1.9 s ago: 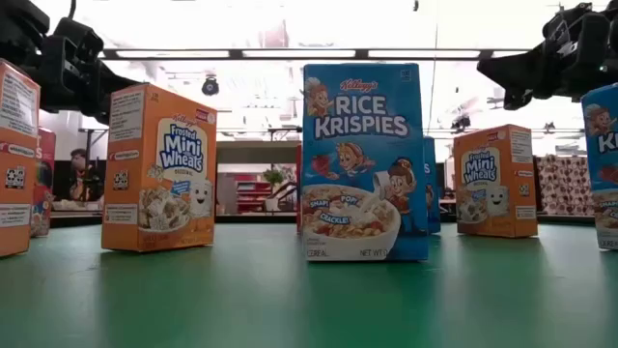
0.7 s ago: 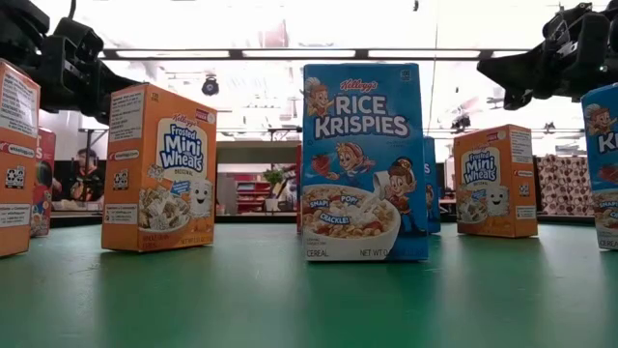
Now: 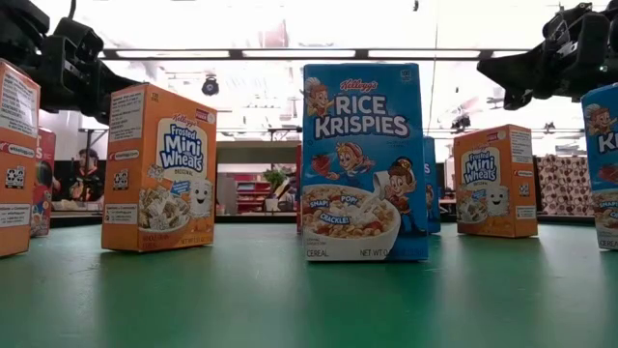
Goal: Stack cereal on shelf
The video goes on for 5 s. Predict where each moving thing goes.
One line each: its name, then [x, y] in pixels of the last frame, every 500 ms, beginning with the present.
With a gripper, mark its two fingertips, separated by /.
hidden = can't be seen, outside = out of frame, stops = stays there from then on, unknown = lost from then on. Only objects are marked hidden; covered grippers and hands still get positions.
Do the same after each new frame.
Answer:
robot's left gripper: [162, 94]/[162, 94] [162, 94]/[162, 94] [162, 94]/[162, 94] [162, 94]/[162, 94] [162, 94]/[162, 94] [162, 94]/[162, 94] outside outside outside [212, 9]/[212, 9] [215, 19]/[215, 19]
robot's right gripper: [470, 85]/[470, 85] [470, 85]/[470, 85] [470, 85]/[470, 85] [470, 85]/[470, 85] [470, 85]/[470, 85] [470, 85]/[470, 85] [462, 69]/[462, 69] [425, 45]/[425, 45] [389, 62]/[389, 62] [374, 63]/[374, 63] [372, 44]/[372, 45]

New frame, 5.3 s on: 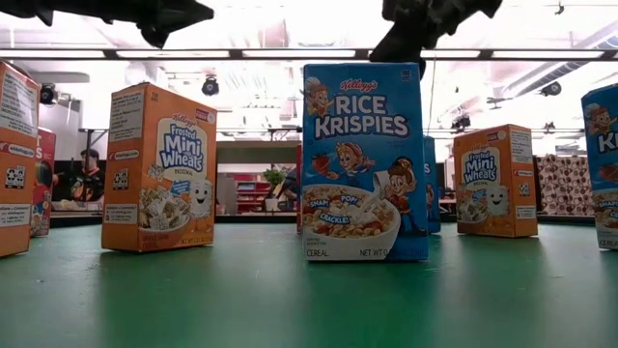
robot's right gripper: [369, 60]/[369, 60] [345, 66]/[345, 66] [356, 98]/[356, 98] [308, 97]/[308, 97] [320, 88]/[320, 88] [321, 91]/[324, 93] [315, 104]/[335, 117] [311, 125]/[333, 135] [315, 147]/[337, 151] [320, 138]/[342, 143] [321, 151]/[340, 153]

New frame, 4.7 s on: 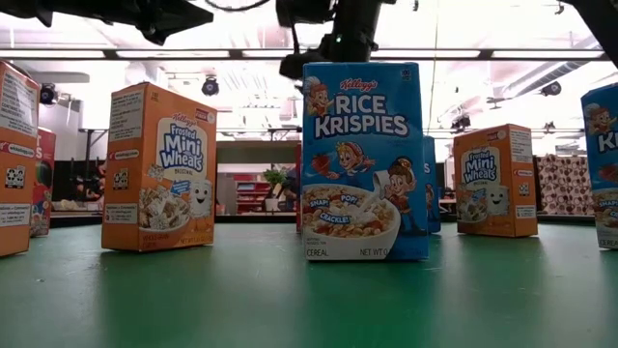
red cereal box: [325, 189] [325, 189] [325, 189] [325, 189] [323, 187] [303, 123] [291, 88] [292, 90] [298, 103] [302, 113] [302, 113]
robot's right gripper: [320, 147]/[342, 150] [323, 151]/[338, 153] [324, 151]/[338, 153] [323, 151]/[337, 153] [323, 148]/[333, 149] [313, 88]/[323, 96] [298, 46]/[307, 53] [291, 57]/[299, 60] [299, 83]/[306, 85] [296, 82]/[308, 85] [291, 37]/[301, 43]

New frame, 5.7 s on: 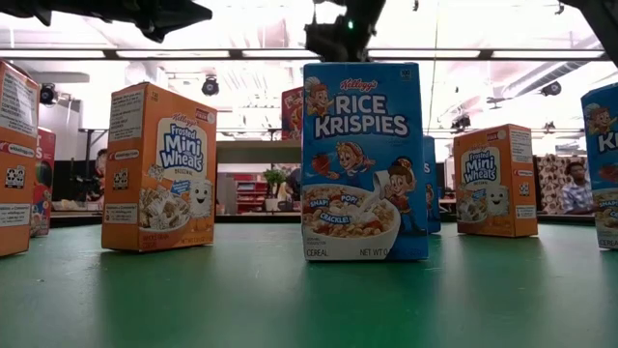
red cereal box: [302, 113] [285, 115] [268, 117] [255, 118] [255, 118] [256, 118] [258, 118] [259, 119] [253, 119] [246, 119] [243, 119]
robot's right gripper: [327, 104]/[327, 104] [313, 119]/[313, 119] [281, 118]/[281, 118] [275, 124]/[275, 124] [254, 117]/[254, 117] [261, 119]/[261, 119] [267, 123]/[267, 123] [283, 128]/[283, 128] [269, 127]/[270, 127] stops

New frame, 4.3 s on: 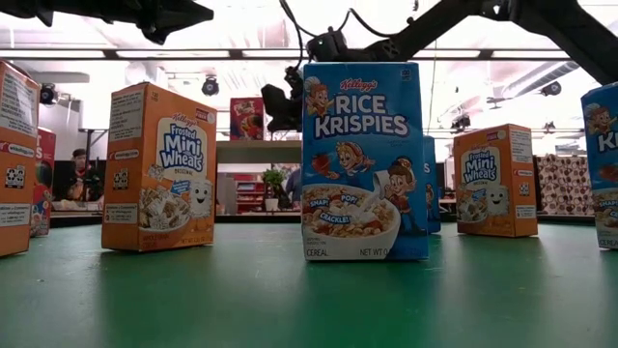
robot's left gripper: [213, 16]/[213, 16] [212, 14]/[212, 14] [213, 12]/[213, 12] [213, 12]/[213, 12] [213, 12]/[213, 12] [215, 21]/[215, 21] [221, 51]/[221, 51] [216, 41]/[216, 41] [177, 49]/[186, 40] [152, 89]/[189, 59] [156, 88]/[194, 59]
robot's right gripper: [269, 125]/[269, 125] [269, 127]/[269, 127] [263, 124]/[263, 124] [259, 130]/[259, 130] [266, 110]/[266, 110] [292, 61]/[292, 62] [341, 45]/[341, 45] [371, 21]/[371, 21] [398, 13]/[398, 13] stops

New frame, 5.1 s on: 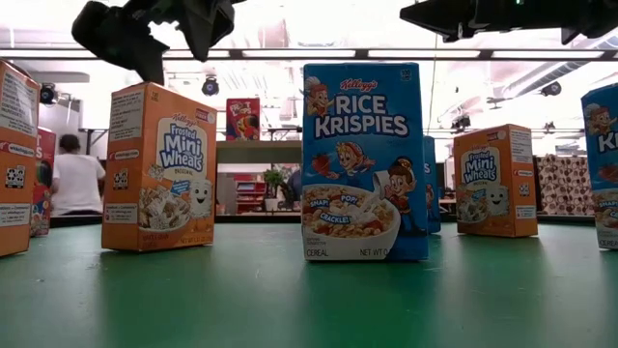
robot's left gripper: [158, 92]/[194, 64] [160, 102]/[195, 76] [169, 104]/[199, 78] [186, 78]/[216, 50] [170, 69]/[198, 50] [170, 78]/[198, 62] [168, 81]/[199, 65] [159, 99]/[197, 80] [158, 115]/[191, 101] [165, 123]/[195, 109] [168, 122]/[192, 110]

